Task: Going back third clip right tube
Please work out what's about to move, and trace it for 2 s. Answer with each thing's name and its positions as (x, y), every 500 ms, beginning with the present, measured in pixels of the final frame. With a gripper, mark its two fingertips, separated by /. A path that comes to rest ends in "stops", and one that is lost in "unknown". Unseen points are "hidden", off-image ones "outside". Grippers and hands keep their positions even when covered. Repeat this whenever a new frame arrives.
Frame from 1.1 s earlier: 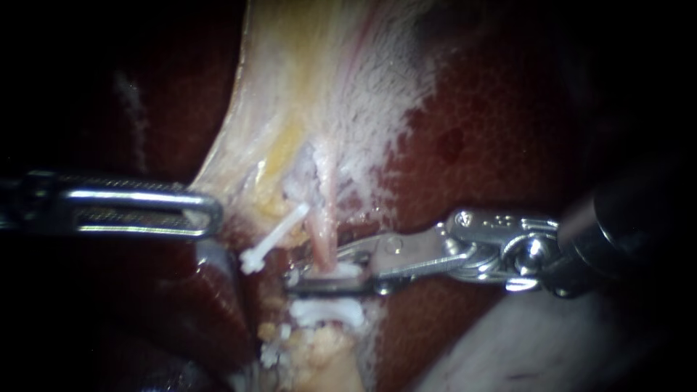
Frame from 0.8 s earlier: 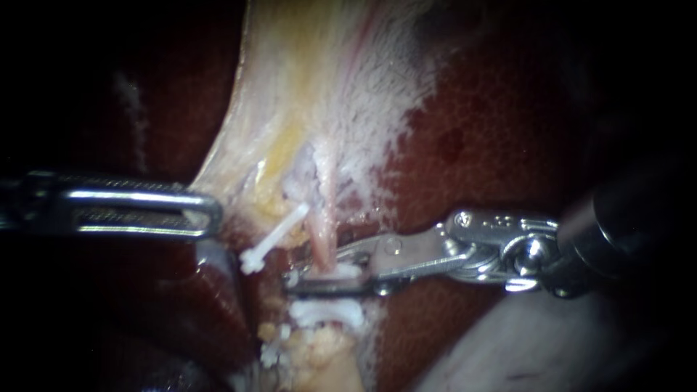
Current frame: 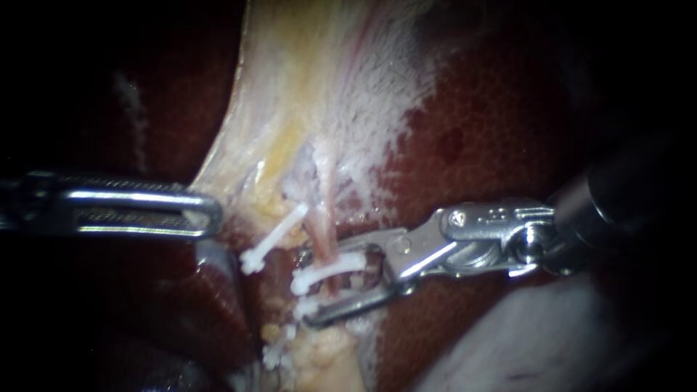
left gripper: (219, 205)/(215, 230) (218, 205)/(213, 229) (217, 200)/(212, 225) (235, 206)/(231, 229) (253, 211)/(249, 232)
right gripper: (302, 256)/(306, 322) (356, 235)/(364, 307) (412, 199)/(416, 279) (416, 199)/(420, 279) (420, 199)/(425, 280)

